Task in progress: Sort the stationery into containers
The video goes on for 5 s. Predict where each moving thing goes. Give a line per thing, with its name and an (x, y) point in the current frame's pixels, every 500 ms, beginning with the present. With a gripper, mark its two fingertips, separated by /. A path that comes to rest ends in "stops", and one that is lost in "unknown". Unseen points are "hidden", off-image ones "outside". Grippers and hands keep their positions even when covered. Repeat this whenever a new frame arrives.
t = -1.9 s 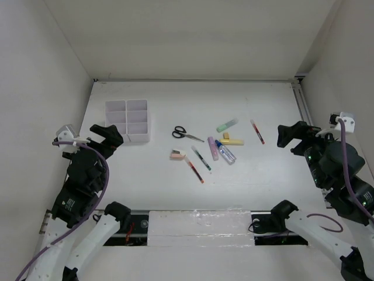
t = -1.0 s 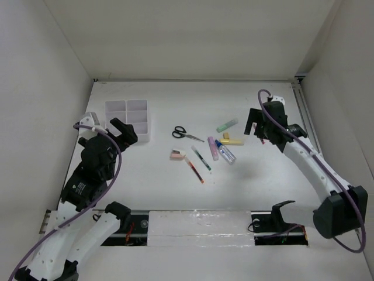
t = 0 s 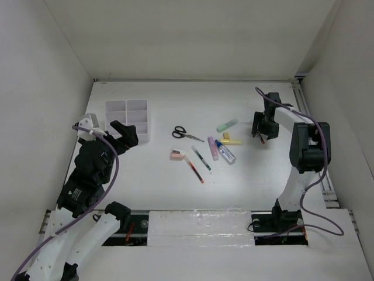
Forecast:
red pen: (257, 132) (259, 131) (234, 110) (189, 129) (163, 146) (158, 150) (151, 141) (131, 110) hidden hidden hidden
robot's left gripper: (112, 135)/(134, 125) (112, 135)/(134, 125) (122, 134)/(144, 126) (150, 129)/(167, 135) (156, 130)/(171, 134) (162, 131)/(164, 131) (161, 129)/(163, 129) (134, 98)/(137, 96) (95, 75)/(97, 73) (98, 84)/(100, 82) (99, 88)/(101, 86)
robot's right gripper: (255, 137)/(268, 139) (260, 137)/(261, 138) (238, 118)/(239, 118) (184, 142)/(184, 142) (168, 150)/(168, 150) (160, 159)/(160, 159) (160, 154)/(163, 145) (184, 145)/(191, 137) (196, 155)/(203, 144) (200, 160)/(206, 148) (204, 163)/(210, 151)

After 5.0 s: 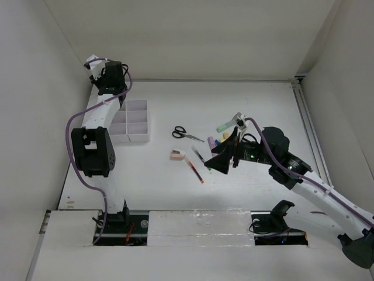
green pen: (201, 158) (201, 158) (201, 158) (201, 158) (201, 158) (201, 158) (201, 158) (202, 158) (193, 145) (168, 133) (152, 123)
robot's left gripper: (99, 88)/(101, 86) (98, 94)/(108, 86) (92, 68)/(111, 53) (85, 70)/(106, 54) (90, 105)/(112, 90) (107, 131)/(128, 120) (109, 134)/(130, 124) (108, 133)/(129, 123) (139, 129)/(155, 124) (156, 131)/(166, 129) (161, 128)/(162, 128)
robot's right gripper: (204, 163)/(211, 151) (223, 149)/(230, 132) (301, 126)/(303, 98) (284, 116)/(290, 95) (213, 123)/(226, 114) (198, 151)/(208, 146) (200, 162)/(207, 159) (205, 161)/(205, 161) (197, 151)/(198, 151) (167, 141)/(168, 141) (155, 147)/(163, 141)

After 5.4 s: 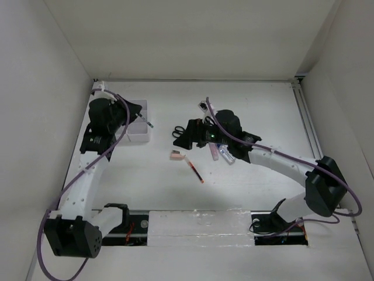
green pen: (139, 115) (115, 98) hidden (120, 107) (121, 108) (121, 108) (121, 108) hidden hidden hidden hidden
orange pen: (194, 170) (194, 170) (194, 170) (194, 170) (194, 170) (194, 170) (195, 169) (190, 161) (178, 149) (156, 134) (137, 119)
robot's left gripper: (138, 107)/(139, 106) (106, 91)/(107, 89) (99, 89)/(101, 88) (101, 98)/(106, 93) (97, 91)/(113, 75) (89, 74)/(109, 57) (98, 103)/(119, 90) (115, 106)/(135, 97) (152, 128)/(164, 125) (155, 128)/(162, 126) (157, 126)/(158, 125)
robot's right gripper: (173, 143)/(185, 139) (191, 155)/(202, 148) (193, 161)/(204, 154) (193, 163)/(203, 156) (191, 164)/(205, 157) (192, 171)/(204, 164) (198, 174)/(201, 172) (202, 173)/(202, 173) (178, 153)/(178, 153) (163, 142)/(163, 142) (150, 145)/(165, 137)

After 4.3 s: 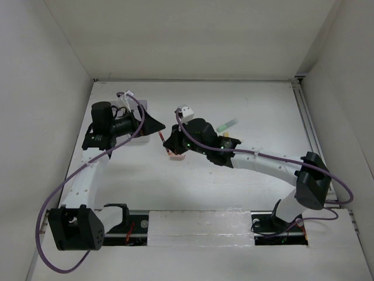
orange pen: (162, 139) (143, 123) (123, 108) (111, 98) hidden (120, 108) (120, 108) (120, 108) (120, 108) (120, 108) hidden
robot's left gripper: (153, 128)/(165, 126) (159, 127)/(160, 126) (128, 103)/(129, 102) (95, 90)/(96, 89) (97, 91)/(98, 90) (94, 100)/(109, 88) (83, 69)/(105, 53) (115, 130)/(134, 121) (116, 128)/(135, 119) stops
robot's right gripper: (165, 143)/(165, 143) (159, 142)/(160, 141) (165, 152)/(180, 145) (181, 162)/(195, 154) (186, 164)/(199, 155) (188, 163)/(202, 154) (197, 156)/(215, 149) (213, 151)/(226, 148) (208, 150)/(219, 148) (209, 155)/(217, 153) (210, 154)/(214, 153)

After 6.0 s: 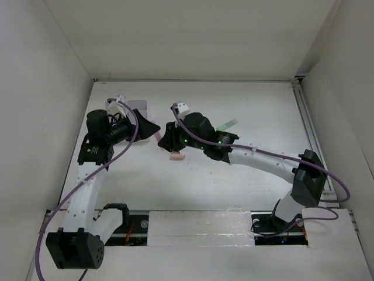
pink highlighter: (158, 134) (149, 138) (130, 129) (113, 114) (114, 115) (115, 115) hidden hidden hidden hidden hidden
robot's left gripper: (147, 129)/(159, 127) (153, 128)/(155, 127) (123, 120)/(125, 118) (97, 107)/(99, 104) (98, 108)/(100, 105) (101, 111)/(103, 108) (100, 116)/(109, 101) (95, 101)/(108, 81) (108, 118)/(127, 105) (111, 119)/(130, 108) (110, 119)/(130, 108)
robot's right gripper: (158, 143)/(162, 141) (146, 150)/(160, 142) (172, 155)/(186, 148) (183, 163)/(196, 155) (188, 166)/(201, 158) (190, 168)/(203, 160) (191, 169)/(204, 160) (210, 143)/(227, 138) (224, 127)/(242, 126) (231, 116)/(249, 117) (241, 114)/(255, 127)

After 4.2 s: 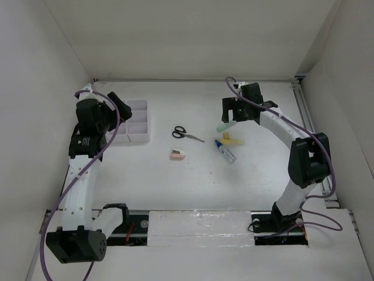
yellow highlighter: (231, 142) (231, 142) (231, 142) (231, 142) (231, 142) (231, 142) (231, 142) (231, 142) (231, 142) (229, 142) (222, 120)
robot's right gripper: (224, 119)/(241, 117) (236, 109)/(253, 117) (237, 119)/(254, 126) (222, 99)/(241, 93) (243, 140)/(254, 126) (242, 142)/(251, 128) (236, 148)/(242, 134) (234, 147)/(239, 136) (235, 146)/(237, 141) (234, 145)/(235, 142) (227, 125)/(229, 121)

